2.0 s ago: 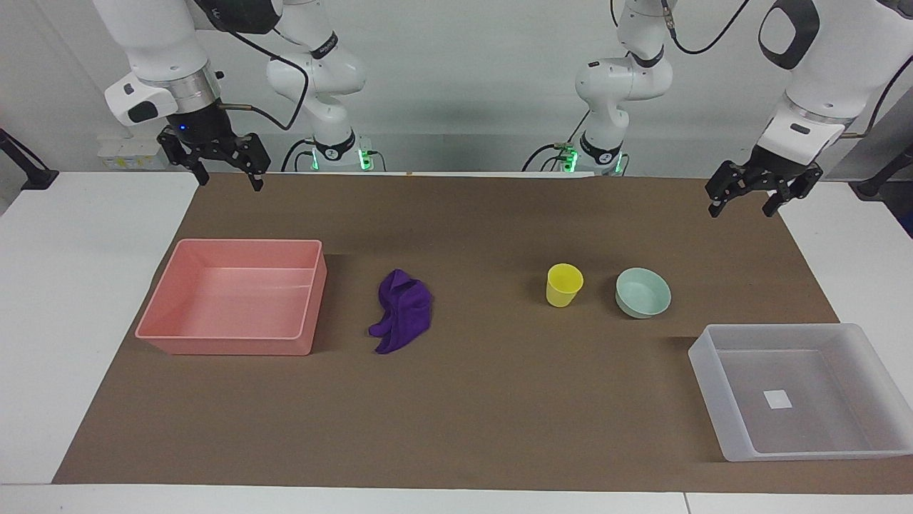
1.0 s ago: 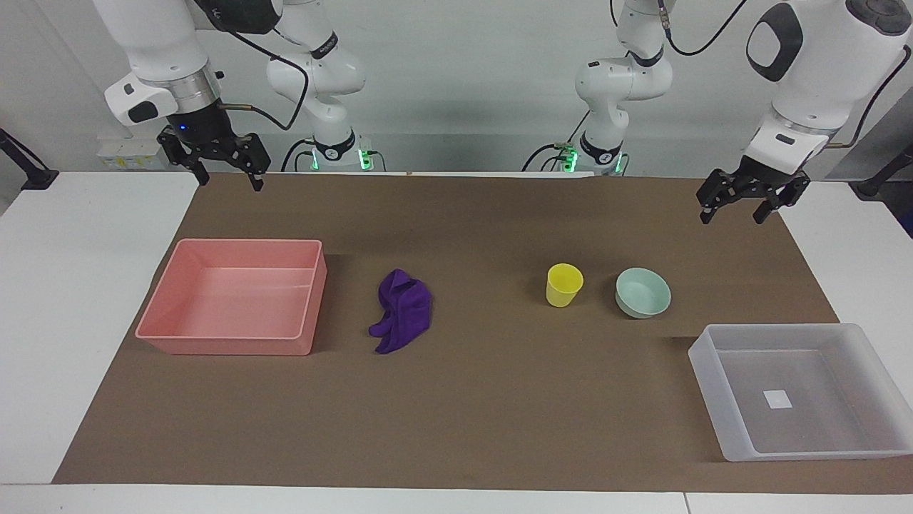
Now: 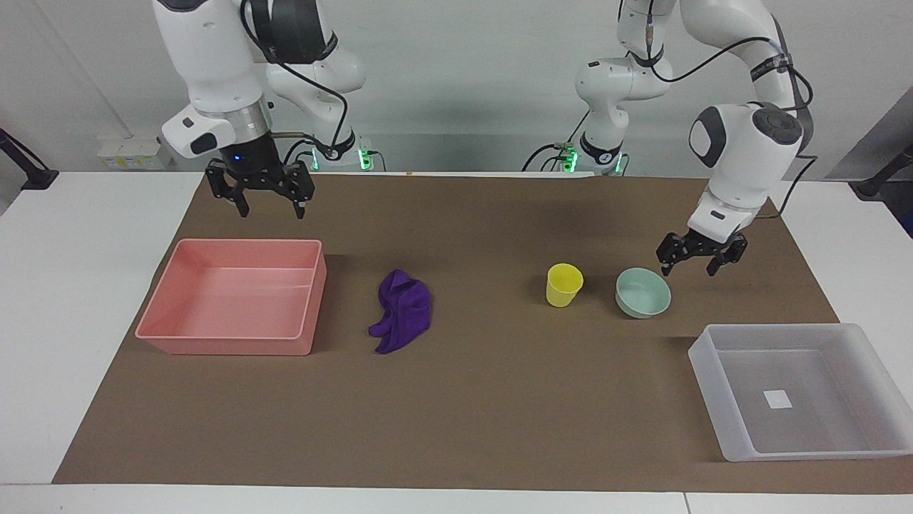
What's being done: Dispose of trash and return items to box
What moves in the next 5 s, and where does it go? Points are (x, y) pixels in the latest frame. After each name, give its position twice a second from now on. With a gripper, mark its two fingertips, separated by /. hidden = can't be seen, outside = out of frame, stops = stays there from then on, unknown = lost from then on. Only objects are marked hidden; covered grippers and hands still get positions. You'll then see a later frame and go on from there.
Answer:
purple cloth: (402, 310) (402, 310) (401, 314) (401, 316) (394, 311) (349, 286) (303, 283) (237, 295) (248, 300) (257, 303) (257, 301)
pale green bowl: (643, 293) (643, 293) (636, 291) (662, 286) (742, 339) (782, 383) (782, 386) (773, 390) stops
robot's left gripper: (659, 287)/(699, 286) (637, 301)/(667, 301) (656, 299)/(657, 299) (703, 297)/(704, 297) (766, 343)/(767, 343) (804, 385)/(805, 385) (794, 390)/(795, 390) (787, 391)/(811, 387) (765, 351)/(815, 351) (655, 295)/(701, 298) (576, 284)/(617, 289)
robot's right gripper: (280, 241)/(330, 242) (351, 301)/(394, 299) (381, 314)/(420, 311) (392, 314)/(414, 312) (405, 306)/(409, 306) (352, 278)/(358, 278) (252, 280)/(257, 280) (245, 292)/(249, 292) (252, 298)/(262, 299) (242, 298)/(282, 298) (249, 264)/(293, 268)

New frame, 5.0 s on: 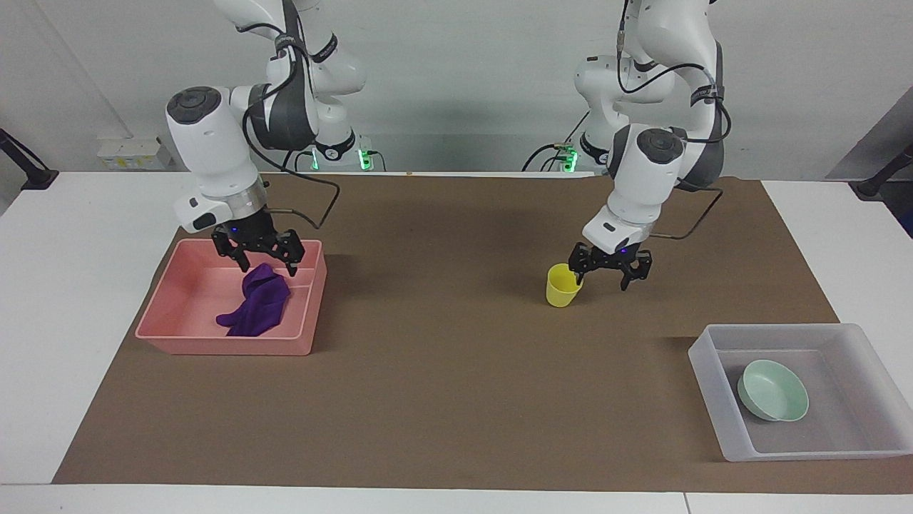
yellow cup: (564, 284) (564, 284) (572, 286) (660, 301) (733, 316) (776, 332) (775, 372) (774, 382) stops
robot's left gripper: (580, 285)/(621, 289) (566, 288)/(590, 292) (585, 290)/(586, 290) (669, 300)/(670, 300) (782, 323)/(783, 323) (808, 360)/(809, 360) (793, 380)/(795, 380) (777, 377)/(797, 375) (757, 336)/(806, 337) (682, 274)/(734, 279) (692, 214)/(746, 217)
robot's right gripper: (248, 268)/(292, 272) (223, 211)/(272, 217) (200, 177)/(251, 183) stops

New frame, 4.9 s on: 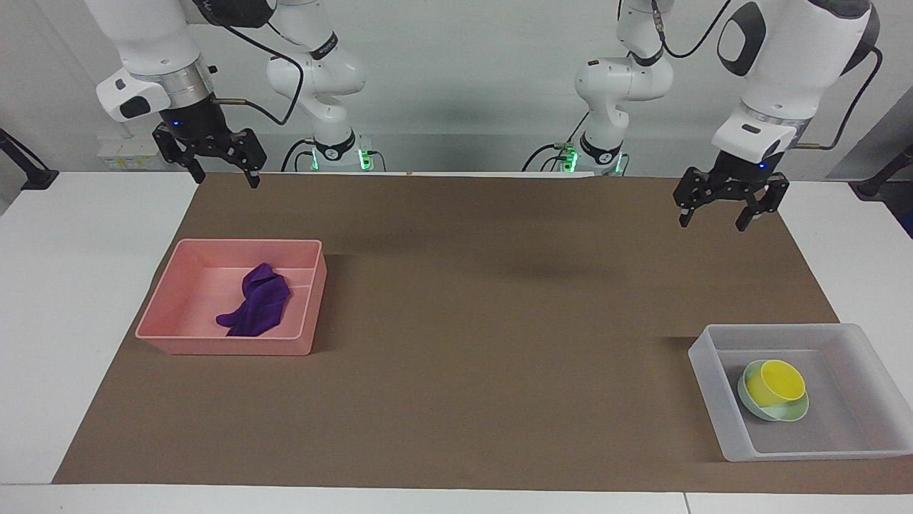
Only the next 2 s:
robot's left gripper: (687, 223)/(740, 226) (700, 195)/(755, 198) stops

